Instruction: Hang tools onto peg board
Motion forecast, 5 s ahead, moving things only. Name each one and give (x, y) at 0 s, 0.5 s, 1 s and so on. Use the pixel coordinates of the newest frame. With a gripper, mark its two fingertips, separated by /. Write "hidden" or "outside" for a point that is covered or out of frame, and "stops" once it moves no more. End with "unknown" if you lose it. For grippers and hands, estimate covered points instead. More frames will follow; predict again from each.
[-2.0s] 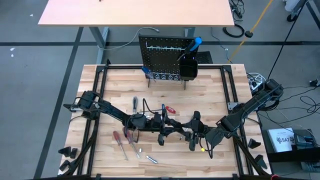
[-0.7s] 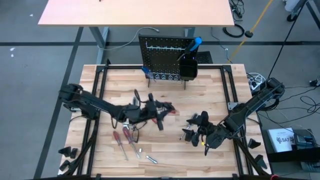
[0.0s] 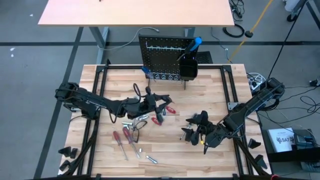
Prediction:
small red screwdriver: (171, 101) (172, 98) (158, 98) (154, 97) (152, 97) (153, 98) (153, 98) (156, 90) (165, 79) (171, 72) (172, 70)
robot's left gripper: (170, 95)/(172, 100) (171, 93)/(173, 98) (157, 93)/(158, 98) (151, 92)/(152, 97) (151, 92)/(152, 97) (151, 92)/(152, 97) (151, 93)/(152, 97) (154, 86)/(155, 90) (165, 74)/(167, 79) (172, 67)/(174, 71) (172, 66)/(174, 69)
robot's right gripper: (182, 128)/(186, 120) (177, 126)/(183, 121) (175, 131)/(181, 127) (181, 134)/(181, 134) (190, 137)/(190, 137) (190, 140)/(190, 140) (191, 135)/(191, 135) (204, 139)/(204, 139) (195, 125)/(195, 125) (194, 116)/(194, 116) (194, 115)/(194, 115)

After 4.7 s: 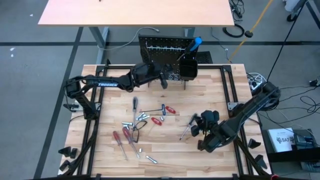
small red screwdriver: (171, 70) (172, 70) (174, 71) (176, 72) (177, 74) (177, 75) stops
robot's left gripper: (171, 65)/(173, 69) (173, 67)/(175, 70) (173, 67)/(175, 71) (177, 68)/(179, 71) (176, 69)/(178, 72) (174, 69)/(177, 75) (174, 72)/(177, 79) (172, 74)/(175, 82) (152, 98)/(155, 106) (145, 108)/(148, 115) (145, 108)/(148, 116)
robot's right gripper: (194, 117)/(194, 117) (194, 114)/(194, 114) (193, 113)/(193, 113) (193, 113)/(193, 113) (194, 112)/(194, 112) (194, 113)/(194, 113) (193, 113)/(193, 113) (193, 114)/(193, 114) (192, 114)/(192, 114) (188, 113)/(188, 113) (193, 140)/(193, 140)

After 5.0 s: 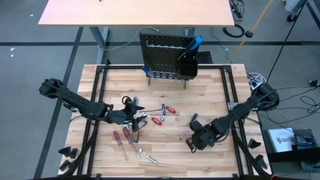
robot's left gripper: (145, 108)/(148, 116) (145, 108)/(148, 116) (145, 108)/(148, 116) (145, 108)/(148, 116) (156, 118)/(158, 126) (174, 118)/(177, 125) (186, 117)/(189, 124) (190, 115)/(193, 122) (189, 117)/(191, 124) (188, 119)/(189, 122) (193, 118)/(194, 121)
robot's right gripper: (193, 140)/(193, 140) (201, 146)/(201, 146) (215, 145)/(215, 145) (204, 142)/(204, 142) (197, 125)/(197, 125) (202, 126)/(207, 123) (203, 123)/(208, 120) (206, 125)/(211, 122) stops

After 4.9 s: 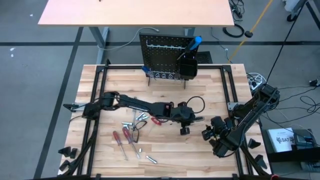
grey and black screwdriver: (190, 121) (176, 116) (163, 112) (164, 112) (164, 113) (164, 114) (166, 115) (168, 116) (168, 113) (165, 94) (167, 79)
robot's left gripper: (193, 119)/(194, 122) (184, 115)/(184, 118) (166, 109)/(166, 113) (166, 115)/(165, 118) (165, 115)/(164, 118) (166, 111)/(165, 115) (170, 114)/(169, 117) (171, 117)/(170, 120) (171, 116)/(171, 119) (164, 89)/(165, 92) (164, 70)/(166, 72)
robot's right gripper: (206, 125)/(211, 122) (200, 130)/(204, 126) (190, 124)/(193, 119) (167, 128)/(169, 121) (158, 126)/(159, 119) (158, 117)/(159, 117) (164, 121)/(164, 121) (167, 126)/(167, 126) (169, 129)/(170, 126) (182, 120)/(184, 116) (184, 118)/(186, 114)

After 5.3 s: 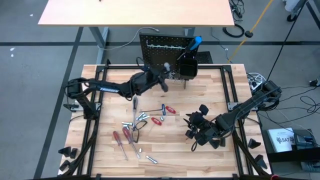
grey and black screwdriver: (134, 110) (134, 110) (134, 110) (134, 110) (134, 110) (134, 110) (134, 110) (134, 110) (134, 110) (136, 110) (146, 106)
long chrome socket: (127, 123) (127, 123) (127, 123) (127, 123) (127, 123) (127, 123) (127, 123) (127, 123) (127, 123) (127, 123) (116, 117)
robot's left gripper: (168, 69)/(170, 71) (167, 66)/(169, 68) (168, 68)/(170, 70) (171, 71)/(173, 73) (169, 72)/(172, 75) (168, 75)/(172, 80) (163, 95)/(166, 102) (133, 100)/(139, 103) (131, 104)/(137, 107) (134, 105)/(139, 108) (139, 104)/(141, 105)

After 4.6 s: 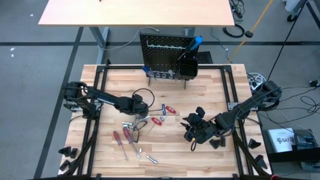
grey and black screwdriver: (136, 110) (148, 105) (158, 103) (160, 111) (163, 116) (165, 117) (167, 117) (167, 109) (166, 102) (164, 91) (161, 77)
long chrome socket: (127, 123) (113, 115) (101, 108) (100, 107) (99, 107) (100, 107) (101, 107) stops
short chrome socket: (127, 127) (120, 125) (114, 124) (114, 127) stops
robot's left gripper: (135, 105)/(139, 108) (142, 102)/(144, 104) (164, 100)/(165, 103) (162, 113)/(160, 116) (166, 115)/(164, 119) (168, 116)/(167, 120) (171, 119)/(170, 122) (171, 121)/(171, 125) (172, 117)/(171, 120) (161, 79)/(163, 81) (158, 66)/(160, 67)
robot's right gripper: (180, 122)/(182, 119) (180, 122)/(182, 119) (179, 118)/(181, 115) (164, 130)/(165, 127) (160, 128)/(160, 125) (160, 126)/(160, 125) (165, 127)/(165, 127) (168, 131)/(168, 131) (171, 130)/(172, 124) (186, 116)/(189, 111) (186, 114)/(190, 110)

